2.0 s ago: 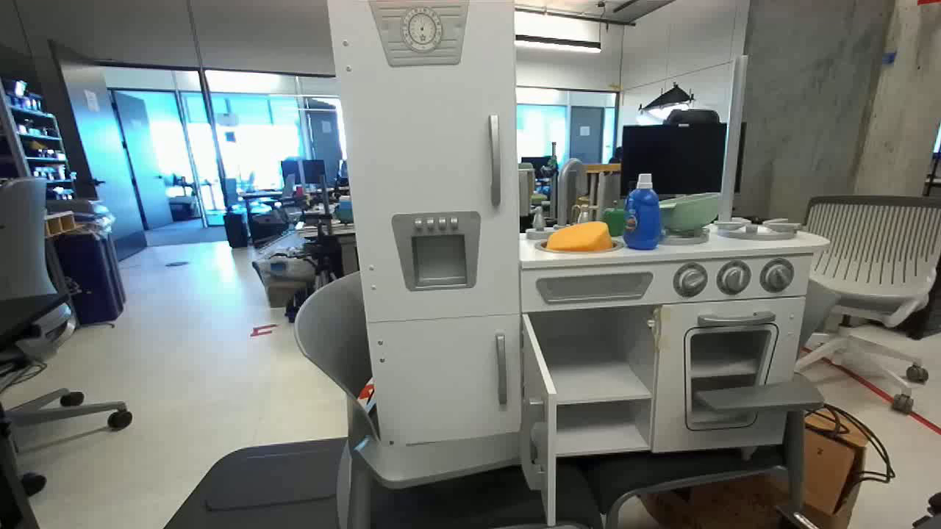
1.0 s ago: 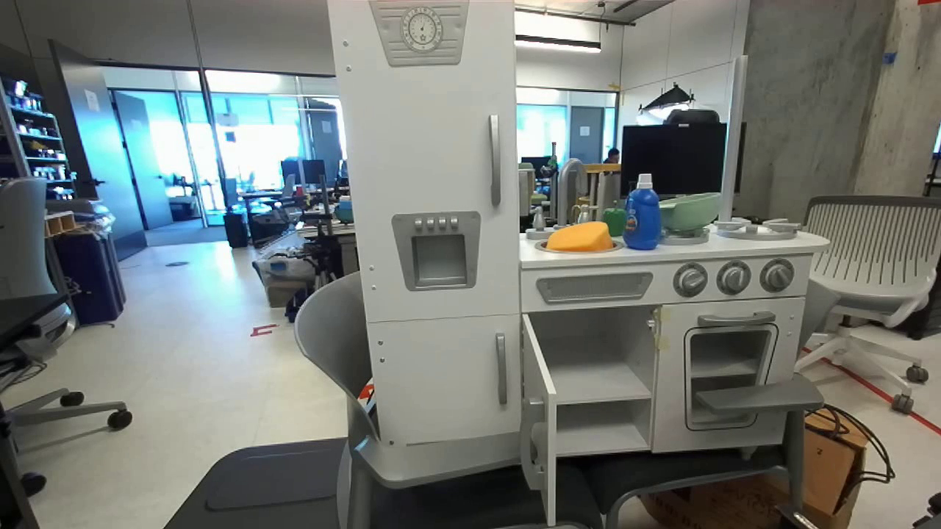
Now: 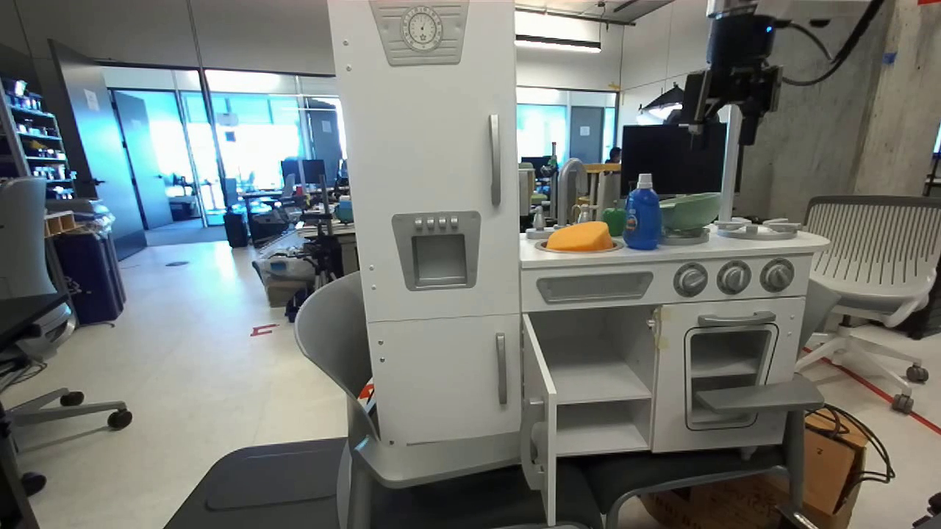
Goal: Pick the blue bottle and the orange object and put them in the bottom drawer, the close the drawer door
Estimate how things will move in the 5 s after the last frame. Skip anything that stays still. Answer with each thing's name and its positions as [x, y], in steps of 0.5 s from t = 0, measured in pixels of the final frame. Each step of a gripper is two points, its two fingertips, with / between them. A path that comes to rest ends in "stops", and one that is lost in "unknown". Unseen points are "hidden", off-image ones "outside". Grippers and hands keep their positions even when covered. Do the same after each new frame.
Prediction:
gripper: [748, 144]/[704, 151] [694, 170]/[655, 179] [692, 144]/[664, 147] [702, 154]/[680, 153] [681, 181]/[660, 182] [672, 177]/[651, 180] [646, 196]/[622, 201] [654, 196]/[631, 202] [660, 203]/[644, 208] [661, 205]/[651, 209] [670, 193]/[664, 193]

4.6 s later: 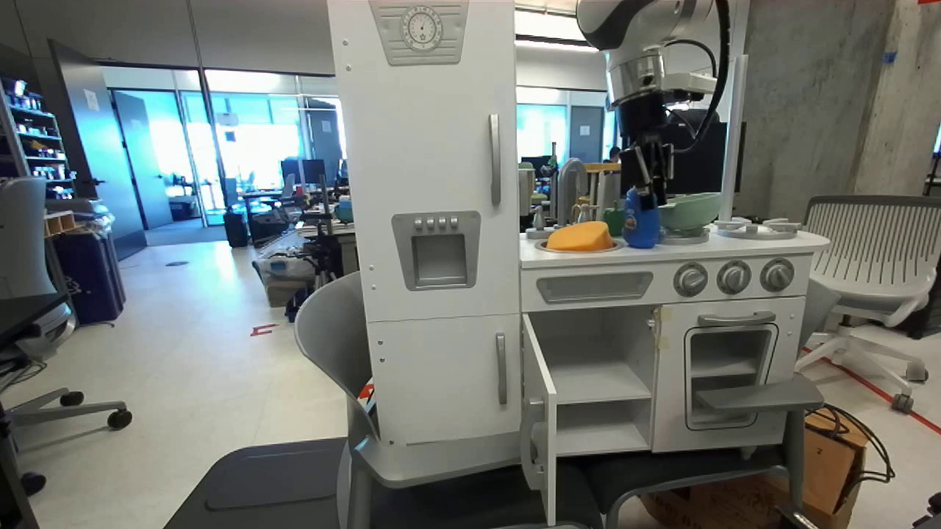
blue detergent bottle: [643, 216] [639, 206] [635, 196] [654, 193] [689, 194] [723, 202] [759, 246] [778, 331] [757, 330] [690, 322] [645, 356]
gripper: [663, 205]/[652, 209] [670, 186]/[665, 184] [656, 175]/[656, 167] [685, 173]/[689, 164] [710, 174]/[718, 166] [740, 176]/[752, 172] [787, 216]/[802, 222] [826, 328]/[829, 353] [799, 307]/[789, 331] [720, 308]/[706, 329] [669, 348]/[655, 369]

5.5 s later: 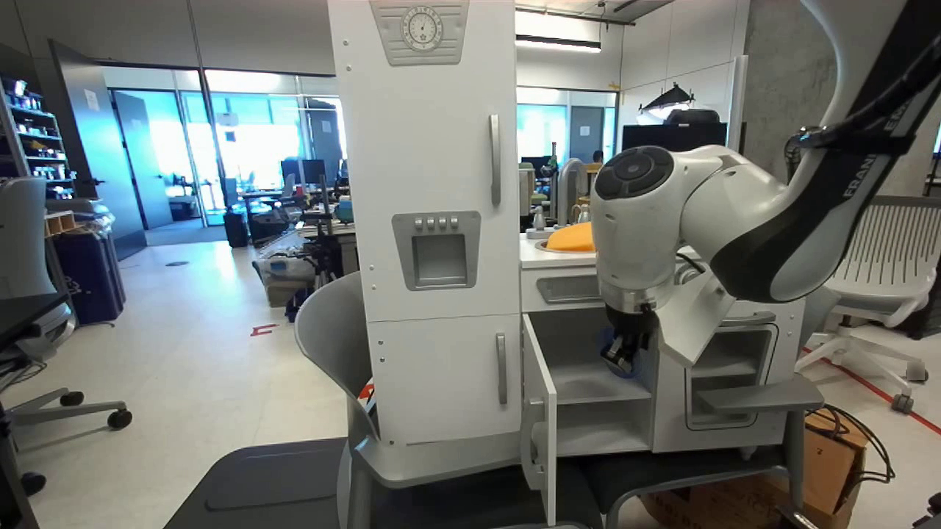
blue detergent bottle: [619, 353] [582, 375] [563, 379] stops
gripper: [641, 346]/[628, 365] [626, 335]/[614, 353] [624, 339]/[612, 357] [637, 342]/[618, 382] [652, 297]/[637, 338] [646, 184]/[617, 203] [651, 154]/[618, 165] [627, 197]/[592, 204] [604, 227]/[567, 231] [603, 237]/[566, 242] [604, 243]/[566, 248]

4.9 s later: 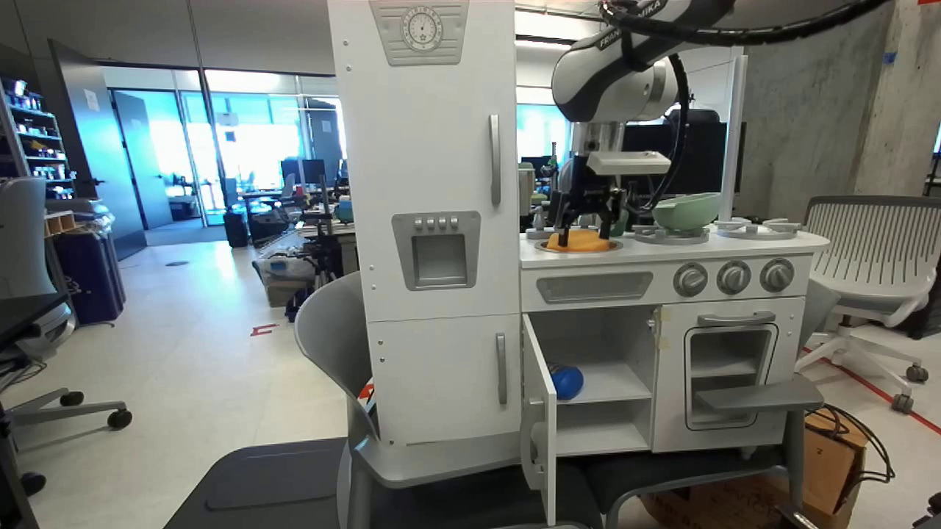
orange sponge: [579, 241] [579, 241] [579, 242] [578, 244] [590, 221] [603, 197] [623, 181] [642, 164] [667, 145] [698, 123] [729, 100]
gripper: [604, 243]/[566, 247] [605, 245]/[567, 251] [603, 248]/[569, 255] [594, 254]/[580, 258] [597, 248]/[594, 249] [613, 194]/[611, 194] [620, 158]/[618, 158] [644, 160]/[643, 160] [671, 153]/[671, 152] [708, 136]/[709, 135] [731, 105]/[733, 104]

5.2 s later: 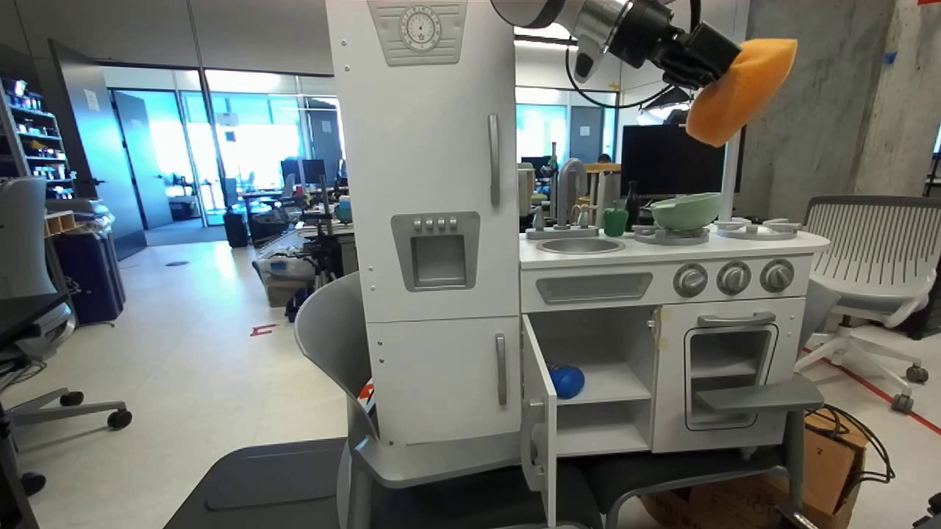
orange sponge: [741, 91] [753, 54] [765, 16] [808, 12] [893, 44] [914, 152] [912, 220] [853, 258] [795, 296] [714, 327] [640, 351]
gripper: [741, 88]/[743, 87] [764, 31]/[766, 30] outside outside [895, 31]/[896, 28] [915, 147]/[919, 146] [933, 206]/[938, 208] outside [850, 302]/[851, 307] [718, 312]/[717, 316] [644, 334]/[642, 337]

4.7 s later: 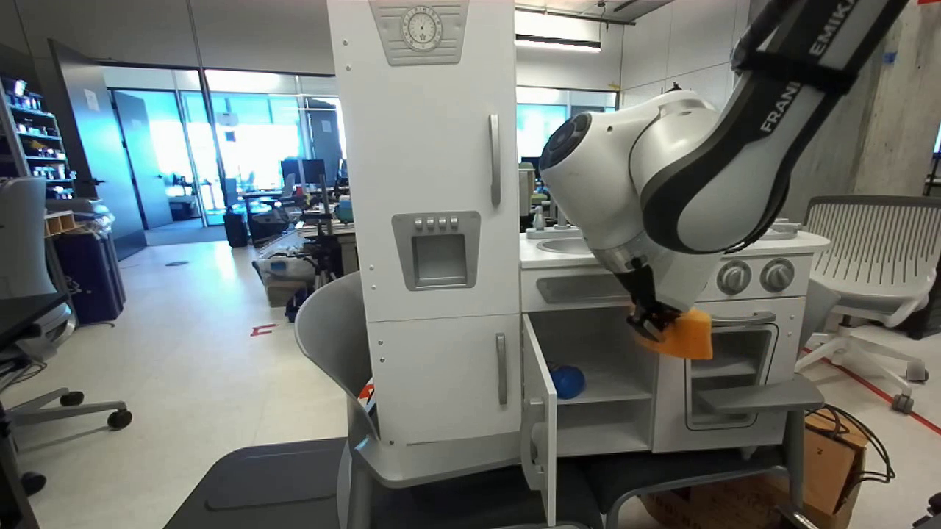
orange sponge: [672, 332] [627, 358] [620, 354] [617, 360] [612, 365] [613, 365] [599, 350] stops
gripper: [681, 316]/[679, 319] [634, 339]/[631, 342] [629, 336]/[626, 339] [632, 336]/[616, 357] [632, 332]/[602, 368] [613, 333]/[581, 367] [599, 320]/[565, 355] [619, 268]/[590, 305] [583, 236]/[547, 267] [549, 331]/[507, 368] [573, 374]/[536, 408]

